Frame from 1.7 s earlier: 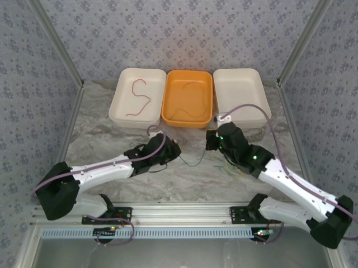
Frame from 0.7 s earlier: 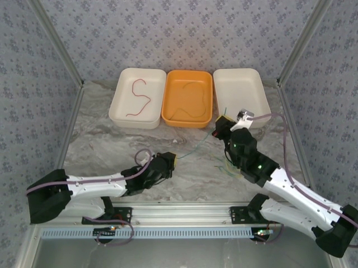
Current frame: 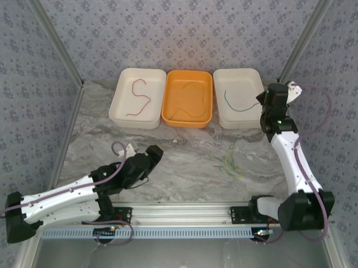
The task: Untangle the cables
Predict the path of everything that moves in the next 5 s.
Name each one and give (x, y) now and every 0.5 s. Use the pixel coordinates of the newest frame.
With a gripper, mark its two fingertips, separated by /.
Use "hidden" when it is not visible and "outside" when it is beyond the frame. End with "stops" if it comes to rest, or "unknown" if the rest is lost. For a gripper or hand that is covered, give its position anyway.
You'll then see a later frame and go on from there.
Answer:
green cable: (237, 107) (234, 99) (231, 98) (231, 104) stops
yellow-green striped cable: (230, 165) (230, 165) (230, 165) (230, 165) (230, 165) (229, 164) (221, 155) (210, 145) (206, 143) (204, 144) (204, 145)
yellow-green striped cable: (230, 160) (230, 160) (230, 160) (230, 160) (230, 160) (230, 158) (224, 149) (215, 135) (210, 133) (207, 133) (206, 133)
robot's left gripper: (152, 161)/(160, 150) (153, 162)/(161, 153) (141, 163)/(147, 155) (149, 164)/(159, 157) (165, 169)/(176, 165) (172, 174)/(183, 172) (168, 171)/(179, 169) (175, 165)/(186, 164) (187, 160)/(199, 161) (182, 153)/(195, 164) (189, 151)/(199, 162)
robot's right gripper: (273, 93)/(274, 93) (265, 90)/(265, 90) (249, 94)/(247, 109) (250, 92)/(253, 107) (233, 143)/(243, 148) (224, 152)/(233, 156) (223, 139)/(223, 140) (209, 127)/(209, 127) (205, 127)/(205, 127) (200, 126)/(200, 126) (199, 128)/(199, 128)

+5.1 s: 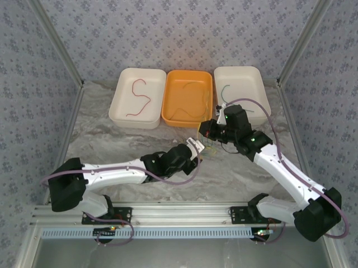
yellow-green striped cable: (204, 145) (180, 135) (157, 124) (143, 116) (146, 115) (156, 120) (167, 131) (176, 141) (174, 141) (171, 138) (172, 132)
yellow-green striped cable: (206, 133) (213, 125) (221, 116) (222, 116) (205, 130) (198, 143) (200, 149) stops
robot's left gripper: (194, 151)/(199, 157) (169, 142)/(169, 142) (129, 141)/(129, 141) (128, 131)/(128, 131) (141, 134)/(141, 134) (147, 134)/(147, 134) (158, 143)/(159, 143) (163, 149)/(163, 150) (163, 149)/(163, 149) (157, 145)/(157, 145) (152, 143)/(152, 143)
robot's right gripper: (199, 128)/(199, 128) (234, 114)/(234, 114) (248, 109)/(249, 109) (250, 111)/(250, 111) (219, 115)/(220, 115) (219, 126)/(225, 136) (193, 118)/(205, 113) (176, 134)/(182, 129) (175, 134)/(177, 132) (193, 114)/(193, 114) (224, 101)/(224, 101)

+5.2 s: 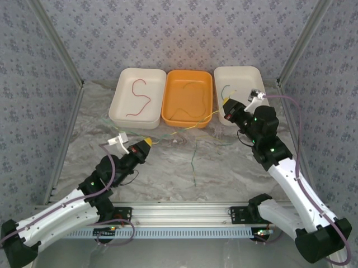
yellow-green striped cable: (171, 131) (171, 119) (183, 118) (183, 114) (182, 110) (177, 109) (175, 109) (180, 106) (185, 104) (192, 104) (198, 105)
robot's left gripper: (149, 139)/(149, 139) (149, 119)/(149, 120) (168, 121)/(168, 122) (168, 123)/(168, 123) (171, 120)/(171, 120) (168, 122)/(168, 122) (166, 123)/(167, 123) (166, 126)/(166, 126) (150, 132)/(163, 132) (121, 150)/(132, 148) (120, 153)/(132, 151)
robot's right gripper: (226, 100)/(226, 100) (228, 112)/(236, 116) (226, 114)/(234, 115) (201, 123)/(208, 129) (194, 115)/(196, 117) (196, 105)/(200, 111) (187, 116)/(193, 124) (187, 113)/(187, 114) (206, 93)/(206, 93) (207, 86)/(208, 86) (214, 88)/(214, 88)

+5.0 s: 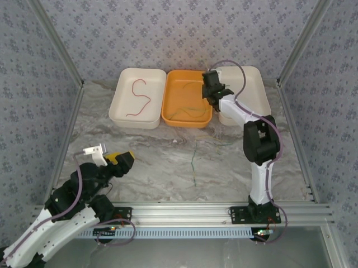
yellow-green striped cable: (200, 149) (200, 149) (200, 149) (200, 149) (200, 149) (200, 149) (200, 149) (200, 149) (203, 143) (195, 127) (186, 118)
robot's left gripper: (120, 153)/(132, 151) (123, 152)/(135, 150) (123, 151)/(135, 149) (126, 151)/(138, 149) (126, 150)/(138, 149) (135, 152)/(147, 151) (162, 162)/(172, 163) (181, 156)/(191, 158) (191, 148)/(203, 152) (190, 145)/(190, 145) (164, 141)/(165, 141)
robot's right gripper: (214, 88)/(214, 88) (207, 86)/(208, 86) (204, 97)/(205, 97) (201, 98)/(207, 97) (200, 86)/(210, 84) (210, 103)/(219, 104) (214, 143)/(224, 149) (213, 146)/(220, 150) (218, 147)/(218, 147) (226, 137)/(227, 137) (232, 112)/(233, 112)

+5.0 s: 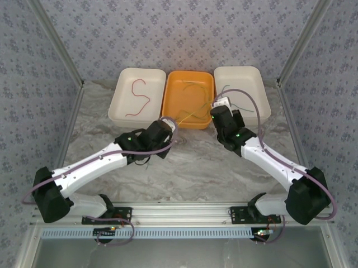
yellow-green striped cable: (186, 118) (177, 116) (176, 113) (176, 106) (178, 102) (182, 98) (180, 103) (184, 97) (187, 97) (189, 94) (190, 87)
robot's left gripper: (164, 140)/(165, 141) (144, 135)/(145, 135) (145, 136)/(146, 136) (154, 130)/(154, 131) (159, 134)/(159, 134) (167, 136)/(168, 137) (166, 134)/(167, 134) (178, 132)/(179, 132) (186, 134)/(187, 134) (186, 137)/(187, 137) (160, 141)/(176, 135)
robot's right gripper: (233, 112)/(233, 112) (235, 105)/(235, 105) (214, 116)/(226, 108) (220, 120)/(230, 126) (204, 106)/(204, 118) (185, 92)/(186, 98) (190, 102)/(192, 109) (190, 102)/(193, 108) (184, 88)/(185, 94) (182, 87)/(183, 89) (194, 77)/(195, 77)

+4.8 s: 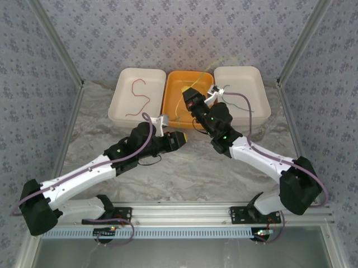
yellow-green striped cable: (191, 88) (190, 85) (189, 83) (186, 87) (183, 90) stops
robot's left gripper: (182, 138)/(186, 137) (137, 146)/(153, 139) (132, 156)/(146, 150) (131, 157)/(145, 151) (131, 157)/(145, 151) (128, 158)/(142, 152) (108, 146)/(124, 134) (89, 161)/(100, 144) (84, 161)/(99, 147) (85, 148)/(104, 139) (94, 133)/(113, 128)
robot's right gripper: (184, 88)/(184, 88) (198, 64)/(198, 64) (185, 81)/(185, 81) (181, 82)/(183, 86) (179, 86)/(184, 93) (187, 68)/(193, 75) (219, 86)/(237, 96) (253, 129)/(275, 138) (246, 139)/(267, 143) (248, 132)/(268, 137) (242, 130)/(261, 132)

